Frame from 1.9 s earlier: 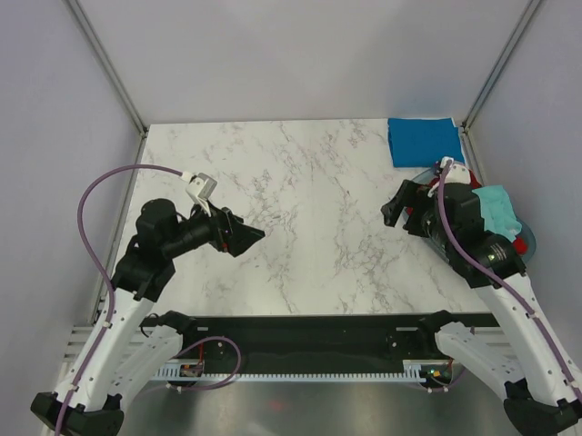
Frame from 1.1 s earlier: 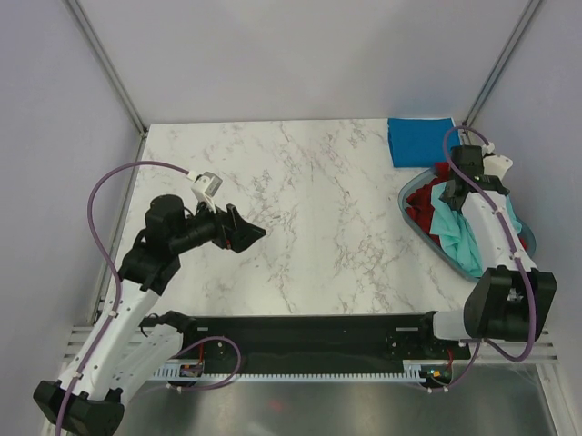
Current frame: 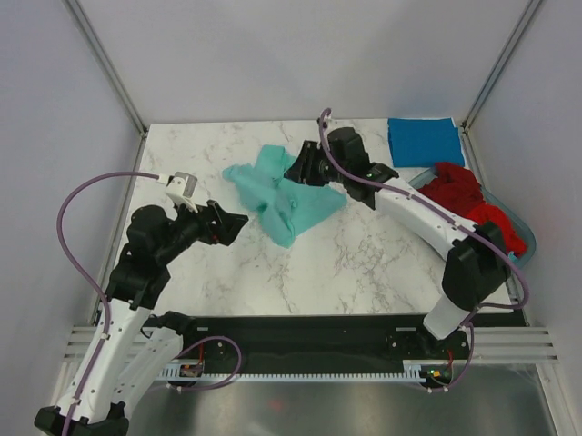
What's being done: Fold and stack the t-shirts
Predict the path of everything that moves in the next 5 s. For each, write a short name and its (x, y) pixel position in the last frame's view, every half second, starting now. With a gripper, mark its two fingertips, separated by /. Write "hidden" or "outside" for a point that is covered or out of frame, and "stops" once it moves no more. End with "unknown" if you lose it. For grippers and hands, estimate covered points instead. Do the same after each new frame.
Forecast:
teal t-shirt: (285, 194) (277, 198) (276, 192) (272, 172) (285, 201) (292, 209) stops
robot's left gripper: (222, 209)/(246, 215) (231, 216)/(254, 215) (240, 227)/(254, 223) (223, 138)/(223, 138) (223, 239)/(234, 230) (227, 211)/(239, 203) (230, 214)/(241, 207) (231, 215)/(243, 207) (238, 218)/(250, 211) (244, 222)/(257, 216) (248, 221)/(255, 218)
robot's right gripper: (287, 174)/(296, 175) (328, 193)/(341, 194) (334, 202)/(340, 202) (354, 150)/(354, 150) (364, 216)/(371, 217) (334, 191)/(342, 192) (333, 177)/(341, 179) (340, 179)/(346, 179) (337, 181)/(343, 181) (331, 185)/(341, 184) (333, 188)/(342, 186)

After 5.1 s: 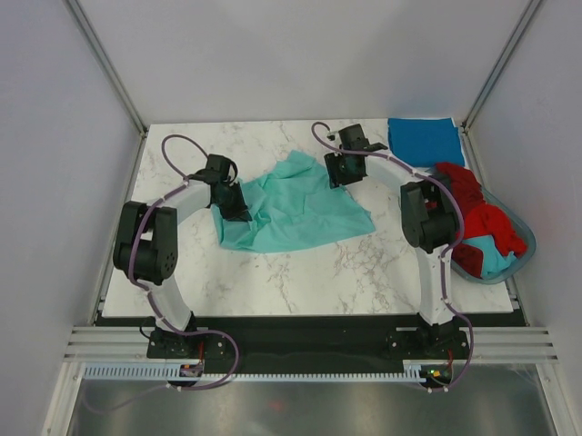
teal t-shirt: (292, 209) (292, 209) (292, 209) (294, 207) (284, 207) (285, 170) (272, 142) (271, 192) (271, 199) stops
robot's left gripper: (250, 219)/(251, 219) (249, 214)/(249, 213) (248, 214)/(249, 214) (231, 206)/(231, 206) (206, 246)/(206, 246) (207, 114)/(207, 114) (213, 178)/(213, 178) (200, 246)/(210, 234) (212, 220)/(226, 213) (212, 234)/(224, 230) (206, 257)/(216, 252)
robot's right gripper: (332, 186)/(344, 183) (338, 184)/(348, 178) (339, 184)/(339, 184) (356, 181)/(356, 181) (363, 228)/(363, 228) (354, 91)/(354, 91) (357, 139)/(357, 139) (343, 249)/(343, 249) (341, 245)/(341, 245) (345, 242)/(345, 242) (352, 239)/(352, 239)

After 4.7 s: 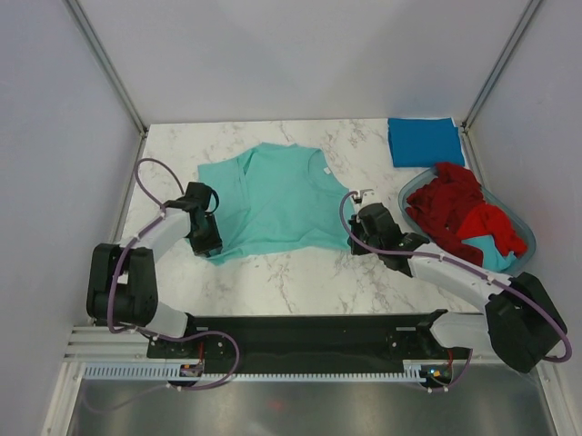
teal t-shirt: (271, 200) (272, 203) (272, 203) (266, 180) (261, 124) (267, 194) (267, 213) (267, 213) (267, 213) (267, 212) (267, 201)
robot's left gripper: (210, 255)/(219, 252) (183, 244)/(197, 233) (179, 246)/(192, 235) (179, 149)/(179, 149) (160, 104)/(160, 104) (193, 254)/(193, 254) (180, 267)/(191, 247) (184, 264)/(190, 250) (184, 260)/(186, 255) (185, 262)/(187, 257) (172, 220)/(172, 220)
robot's right gripper: (349, 241)/(349, 241) (354, 243)/(354, 243) (355, 245)/(355, 245) (345, 150)/(345, 150) (370, 85)/(370, 85) (367, 226)/(367, 226) (359, 246)/(359, 246) (359, 246)/(359, 246) (359, 245)/(359, 245) (360, 246)/(360, 246) (364, 215)/(364, 215)

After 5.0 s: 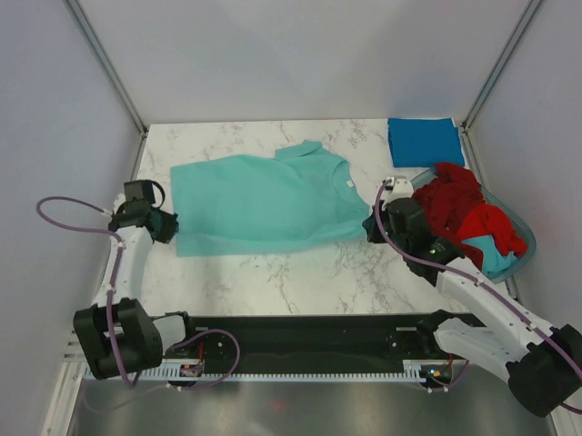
teal t-shirt: (266, 202) (287, 187) (291, 225) (279, 202) (295, 86) (291, 153) (288, 203) (286, 197) (285, 194) stops
robot's left gripper: (175, 228)/(175, 228) (130, 156)/(130, 156) (134, 160)/(134, 160) (157, 109)/(157, 109) (136, 52)/(136, 52) (185, 207)/(185, 207) (183, 257)/(183, 257) (176, 243)/(176, 243) (182, 220)/(182, 220) (188, 211)/(188, 211) (192, 208)/(192, 208)
robot's right gripper: (364, 223)/(364, 223) (412, 163)/(412, 163) (449, 170)/(449, 170) (359, 85)/(359, 85) (408, 28)/(408, 28) (367, 204)/(367, 204) (367, 256)/(367, 256) (368, 241)/(368, 241) (368, 216)/(368, 216) (370, 207)/(370, 207) (368, 199)/(368, 199)

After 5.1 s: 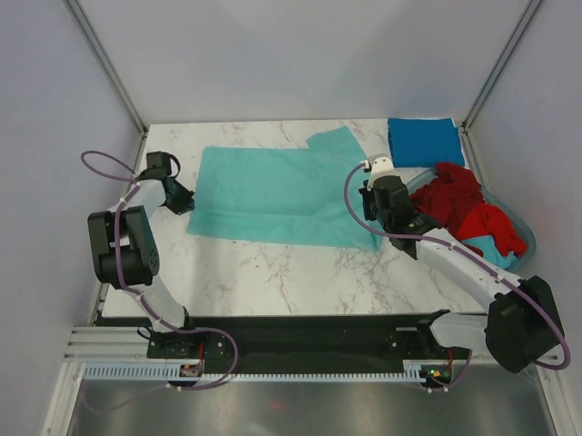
robot's left gripper: (192, 207)/(192, 207) (187, 200)/(187, 200) (189, 199)/(193, 194) (204, 218)/(209, 214) (202, 217)/(206, 214) (201, 216)/(205, 212) (201, 216)/(205, 212) (200, 216)/(205, 212) (197, 222)/(201, 218) (190, 229)/(200, 222) (258, 187)/(267, 183)
robot's right gripper: (367, 199)/(367, 199) (362, 195)/(362, 195) (357, 189)/(357, 189) (355, 184)/(355, 184) (354, 185)/(354, 185) (351, 182)/(361, 171) (357, 204)/(361, 203) (367, 239)/(369, 239) (373, 244)/(376, 244) (364, 234)/(374, 233) (345, 195)/(353, 192)

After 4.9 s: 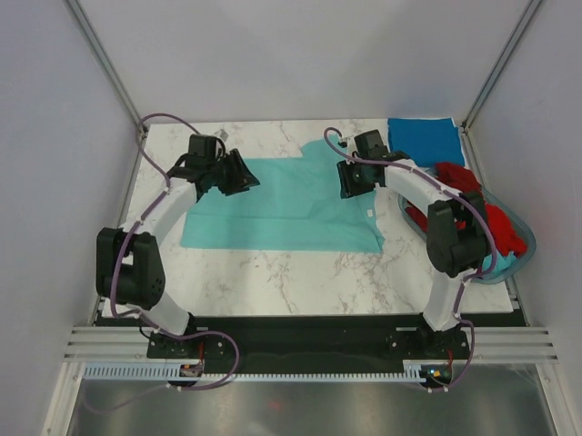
robot's left gripper: (248, 187)/(258, 182) (297, 199)/(305, 196) (303, 208)/(311, 206) (313, 209)/(320, 207) (318, 207)/(318, 207) (313, 204)/(316, 203) (287, 178)/(296, 174) (213, 171)/(221, 164) (205, 173)/(214, 167) (200, 167)/(208, 161) (193, 169)/(201, 163)
robot's right gripper: (343, 196)/(351, 193) (346, 193)/(353, 190) (350, 194)/(350, 194) (351, 189)/(351, 189) (350, 191)/(350, 191) (350, 184)/(352, 183) (350, 153)/(358, 152) (337, 146)/(348, 145) (335, 141)/(347, 140) (334, 134)/(345, 135) (339, 132)/(347, 134)

